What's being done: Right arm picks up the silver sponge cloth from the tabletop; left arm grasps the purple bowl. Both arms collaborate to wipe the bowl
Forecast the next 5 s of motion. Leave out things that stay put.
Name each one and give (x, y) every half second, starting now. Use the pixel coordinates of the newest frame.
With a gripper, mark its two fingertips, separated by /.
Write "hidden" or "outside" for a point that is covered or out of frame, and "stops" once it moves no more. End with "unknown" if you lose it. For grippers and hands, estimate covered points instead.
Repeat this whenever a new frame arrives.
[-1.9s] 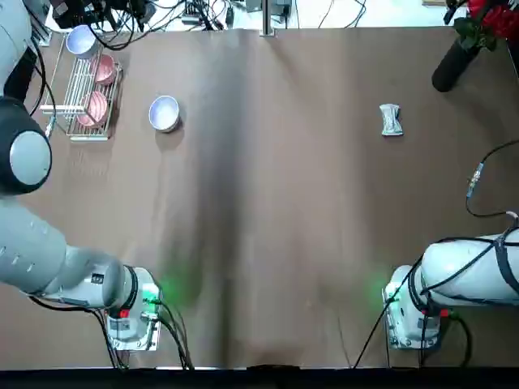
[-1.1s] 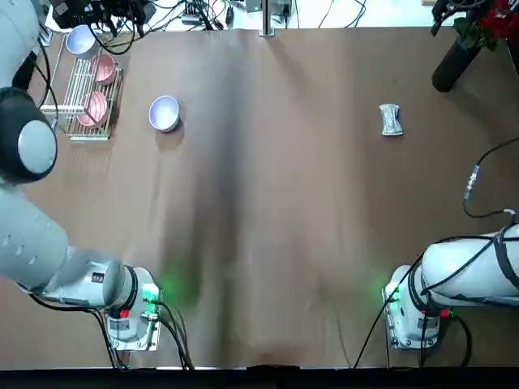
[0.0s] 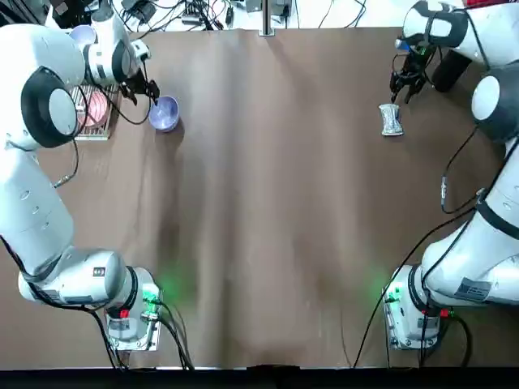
purple bowl: (165, 113) (165, 113) (165, 109) (194, 96) (234, 93) (273, 111) (282, 121) stops
silver sponge cloth: (391, 120) (391, 120) (392, 121) (393, 122) (392, 118) (370, 97) (330, 92) (300, 108) (287, 126) stops
left gripper: (136, 105)/(157, 105) (143, 115)/(154, 113) (151, 109)/(155, 107) (179, 98)/(184, 95) (219, 97)/(223, 94) (258, 116)/(262, 113) (267, 127)/(272, 123) stops
right gripper: (392, 102)/(406, 103) (391, 111)/(401, 112) (390, 118)/(397, 119) (391, 119)/(396, 120) (390, 114)/(394, 115) (368, 93)/(372, 93) (328, 88)/(332, 89) (299, 104)/(303, 105) (288, 122)/(292, 124) stops

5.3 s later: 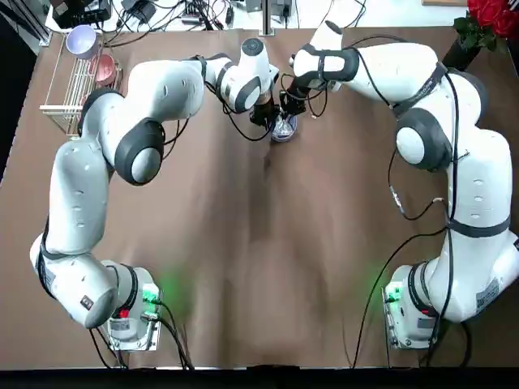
purple bowl: (282, 124) (284, 126) (284, 126) (282, 124) (255, 88) (221, 89) (185, 96) (166, 101) stops
silver sponge cloth: (284, 126) (286, 130) (290, 129) (315, 108) (371, 98) (384, 107) (390, 120) (393, 126) stops
left gripper: (268, 129)/(272, 126) (269, 131)/(274, 128) (269, 130)/(274, 127) (268, 129)/(272, 126) (239, 91)/(243, 87) (205, 90)/(209, 87) (170, 96)/(175, 93) (150, 94)/(158, 91) (147, 82)/(161, 81) (141, 67)/(161, 68) (125, 43)/(149, 44)
right gripper: (284, 120)/(288, 122) (290, 127)/(294, 128) (292, 124)/(296, 125) (314, 104)/(318, 105) (369, 94)/(374, 95) (384, 93)/(393, 95) (392, 94)/(406, 97) (396, 95)/(413, 98) outside outside outside

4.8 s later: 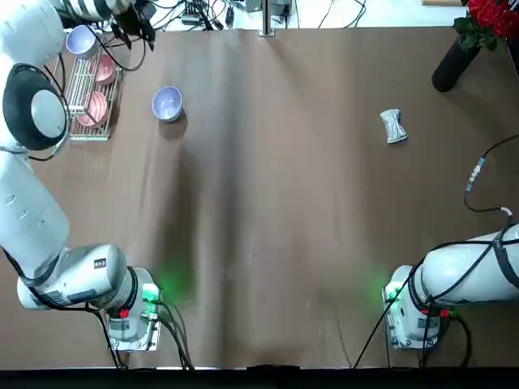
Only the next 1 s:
left gripper: (130, 49)/(152, 50) (117, 34)/(143, 34) (105, 29)/(132, 28)

